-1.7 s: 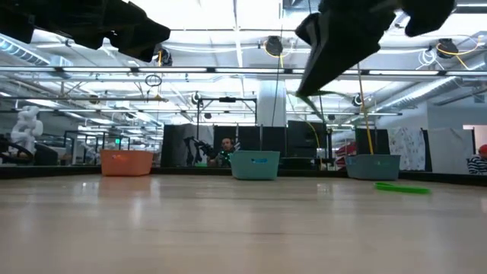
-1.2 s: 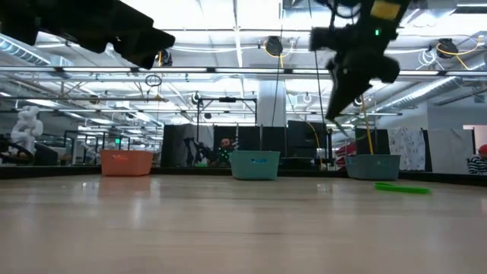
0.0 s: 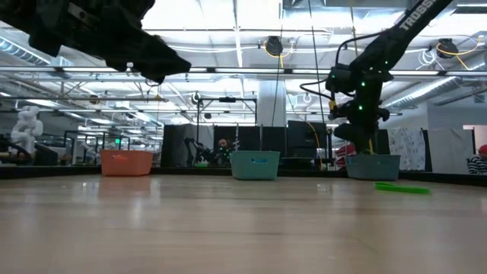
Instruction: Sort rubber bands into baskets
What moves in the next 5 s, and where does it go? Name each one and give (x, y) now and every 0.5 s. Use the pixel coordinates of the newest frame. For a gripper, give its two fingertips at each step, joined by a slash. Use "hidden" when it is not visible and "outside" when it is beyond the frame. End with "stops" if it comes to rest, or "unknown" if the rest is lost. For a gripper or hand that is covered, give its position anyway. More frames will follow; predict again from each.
green rubber band: hidden hidden hidden hidden hidden hidden hidden hidden hidden (448, 137) (376, 144)
robot's left gripper: (189, 66)/(174, 55) (193, 82)/(181, 74) (193, 83)/(181, 74) (193, 83)/(180, 74) (191, 83)/(178, 73) (190, 83)/(178, 73) (187, 81)/(173, 69) stops
robot's right gripper: (357, 150)/(358, 150) (361, 153)/(365, 150) (349, 131)/(355, 130) (354, 109)/(358, 112) outside outside outside outside outside (442, 129)/(442, 129) (371, 134)/(371, 134)

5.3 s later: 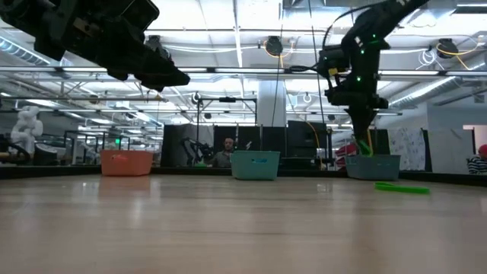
green rubber band: (402, 188) (402, 188) (402, 188) (402, 188) (402, 188) (401, 188) (400, 188) (399, 187) (376, 160) (353, 132) (361, 141)
robot's left gripper: (188, 80)/(174, 71) (195, 87)/(184, 79) (196, 88)/(185, 81) (196, 88)/(185, 81) (194, 87)/(183, 78) (191, 85)/(177, 75) (191, 84)/(178, 74) (191, 84)/(178, 74) (191, 84)/(178, 74) (189, 89)/(176, 80) (200, 89)/(201, 86)
robot's right gripper: (359, 138)/(359, 138) (362, 144)/(362, 144) (366, 159)/(366, 159) (359, 148)/(367, 146) (355, 134)/(360, 135) (366, 160)/(370, 161) (377, 182)/(381, 181) (380, 187)/(380, 187) (346, 134)/(346, 134) (344, 125)/(344, 125) (353, 138)/(353, 138)

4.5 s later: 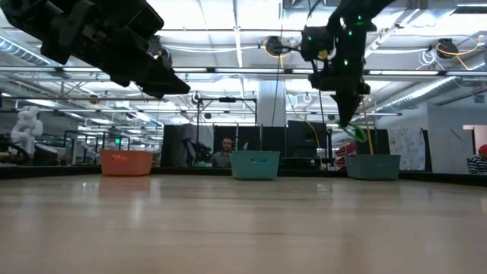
green rubber band: (353, 132) (361, 141) (369, 150) hidden hidden hidden hidden hidden hidden hidden hidden
robot's left gripper: (189, 89)/(176, 80) (200, 89)/(201, 86) (193, 97)/(196, 97) (193, 98)/(196, 98) (194, 86)/(197, 85) (174, 60)/(176, 56) (152, 59)/(152, 54) (150, 69)/(149, 64) (140, 74)/(138, 68) (139, 81)/(135, 74) (135, 80)/(131, 72)
robot's right gripper: (344, 125)/(344, 125) (353, 138)/(353, 138) (362, 147)/(363, 147) (360, 148)/(367, 146) (346, 119)/(353, 120) (324, 54)/(329, 60) (334, 46)/(337, 54) (339, 53)/(338, 65) (352, 78)/(348, 90) (360, 82)/(353, 93) (369, 96)/(364, 105)

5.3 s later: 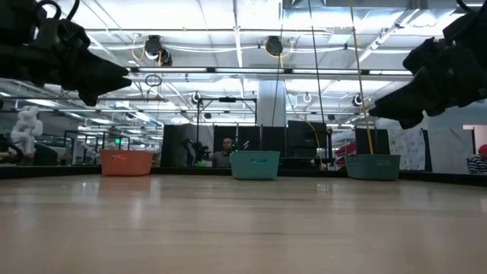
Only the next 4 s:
robot's left gripper: (131, 84)/(127, 75) (131, 87)/(133, 81) stops

